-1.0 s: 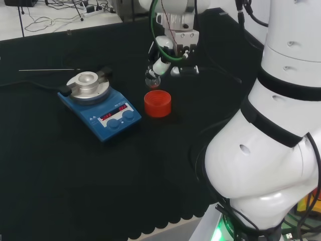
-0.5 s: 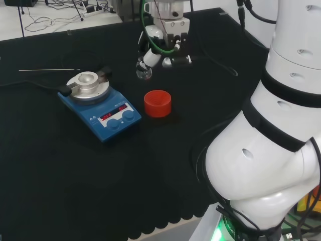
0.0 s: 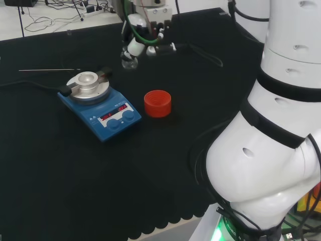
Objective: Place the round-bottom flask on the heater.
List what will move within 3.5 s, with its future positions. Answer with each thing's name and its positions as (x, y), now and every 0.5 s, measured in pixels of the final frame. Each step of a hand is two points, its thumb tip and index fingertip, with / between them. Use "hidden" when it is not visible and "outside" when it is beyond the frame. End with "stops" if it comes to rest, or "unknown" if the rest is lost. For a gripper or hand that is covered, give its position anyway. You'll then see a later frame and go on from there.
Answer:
round-bottom glass flask: (129, 60) (107, 58) (94, 67) (90, 69) (88, 71) (88, 74) stops
five-fingered robot hand: (126, 56)/(126, 49) (103, 54)/(103, 46) (91, 64)/(90, 56) (87, 65)/(86, 57) (84, 67)/(83, 59) (84, 69)/(83, 61) (84, 67)/(82, 59) (84, 66)/(82, 58)

